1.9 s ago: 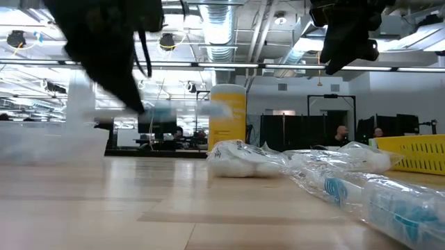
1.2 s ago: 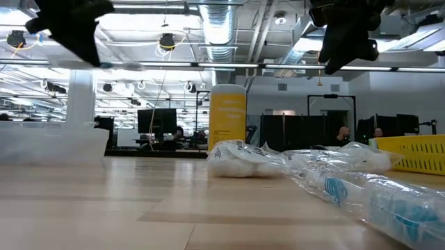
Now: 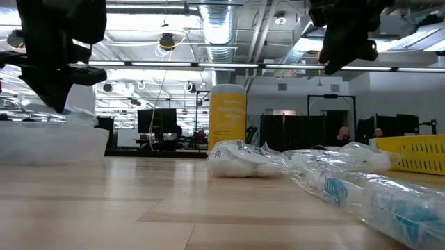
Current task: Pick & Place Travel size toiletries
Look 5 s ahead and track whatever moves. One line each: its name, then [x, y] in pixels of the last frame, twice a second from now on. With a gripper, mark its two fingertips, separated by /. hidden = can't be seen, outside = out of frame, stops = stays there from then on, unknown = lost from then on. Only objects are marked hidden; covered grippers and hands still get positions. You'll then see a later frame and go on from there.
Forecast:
blue and white toothbrush in clear bag: [59, 111] [64, 116] [66, 126] [67, 136] [68, 140] stops
blue and white toothbrush in clear bag: [375, 202] [375, 202] [375, 202] [375, 202] [375, 202] [375, 202] [375, 202] [375, 202] [338, 201] [220, 192] [214, 192]
robot's left gripper: [57, 111]/[59, 112] [64, 119]/[67, 119] [61, 122]/[74, 123] [75, 124]/[98, 123] [145, 67]/[155, 48] outside outside [389, 15]/outside [361, 186]/[357, 190] [221, 124]/[202, 117] [239, 15]/outside
robot's right gripper: [320, 65]/[326, 75] [320, 65]/[325, 75] [320, 65]/[325, 75] [320, 65]/[325, 75] [320, 65]/[324, 75] [313, 60]/[318, 70] stops

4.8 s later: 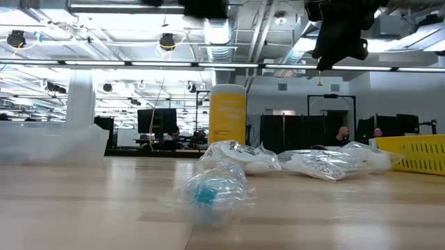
blue and white toothbrush in clear bag: [216, 192] [211, 192] [206, 192] [195, 189] [176, 182] [157, 174] [123, 127] [87, 89] [74, 118] [75, 138] [75, 138]
robot's left gripper: [234, 20]/[201, 3] [247, 73]/[186, 67] [283, 159]/[228, 163] [164, 185]/[111, 169] [150, 184]/[96, 187] [131, 183]/[128, 184] [148, 71]/[149, 71] [85, 94]/[86, 93] [76, 108]/[80, 106] [70, 108]/[85, 102] [145, 5]/outside
robot's right gripper: [314, 60]/[318, 70] [314, 60]/[318, 70] [314, 60]/[318, 70] [314, 60]/[318, 70] [314, 60]/[318, 70] [314, 60]/[318, 70] [313, 61]/[317, 71] [310, 63]/[315, 73] [309, 64]/[314, 74] [309, 64]/[314, 74] [356, 114]/[349, 118]

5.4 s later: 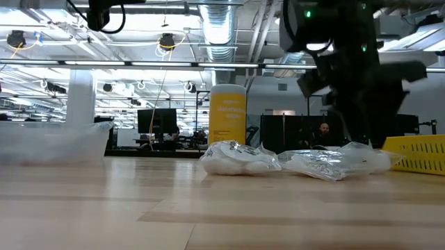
clear bag of cotton balls: [359, 158] [364, 154] [277, 60] [223, 10] [215, 4] [213, 3] [210, 3] [191, 5] [122, 12] hidden hidden
robot's left gripper: [146, 1]/outside outside [154, 18]/[158, 2] outside outside outside outside outside outside outside outside
robot's right gripper: [374, 149]/[357, 147] [371, 152]/[370, 152] [282, 62]/[282, 62] outside outside outside outside outside outside/[255, 13] outside/[258, 15] outside/[257, 20]

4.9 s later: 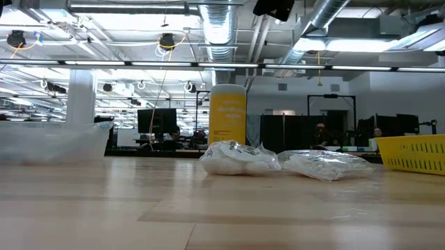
clear bag of cotton balls with black writing: [239, 159] [239, 159] [239, 159] [239, 159] [236, 158] [228, 157] [209, 138] [188, 86] [186, 57] [187, 47] [182, 44]
robot's left gripper: outside outside outside outside [47, 1]/outside [66, 6]/outside [92, 7]/outside outside [189, 31]/outside [211, 35]/outside [203, 22]/[197, 10]
robot's right gripper: outside/[257, 14] [265, 42]/[265, 60] [248, 114]/[258, 123] [242, 107]/[256, 118] [244, 140]/[260, 152] [254, 152]/[255, 153] [230, 113]/[230, 113] [198, 45]/[198, 45] [196, 14]/[196, 14] [197, 3]/[197, 3] outside

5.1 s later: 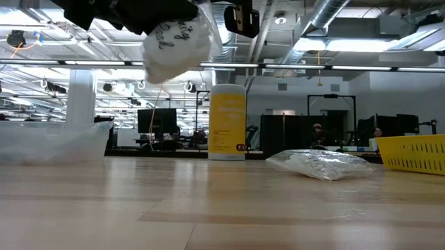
clear bag of cotton swabs: [323, 165] [323, 165] [323, 165] [323, 165] [323, 165] [322, 164] [321, 164] [319, 163] [311, 155] [302, 145] [271, 96]
robot's left gripper: [202, 19]/[200, 15] [199, 7]/[199, 7] outside outside outside outside outside outside outside outside [138, 15]/outside
robot's right gripper: outside outside outside outside [323, 39]/[321, 52] [292, 94]/[289, 101] [276, 112]/[270, 117] [287, 151]/[273, 155] [291, 173]/[284, 174] [279, 147]/[279, 148] [245, 35]/[245, 35]

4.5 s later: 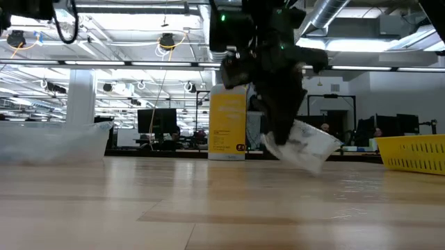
clear bag of cotton swabs: [302, 145] [271, 96] [239, 46] [214, 15] [206, 12] [204, 10] hidden hidden hidden hidden hidden
robot's left gripper: outside [138, 15]/outside [189, 5]/outside [204, 24]/outside [207, 19]/[208, 4] [207, 11]/[207, 9] outside outside outside outside outside
robot's right gripper: [279, 147]/[279, 148] [245, 35]/[245, 35] outside outside outside outside outside outside outside outside outside

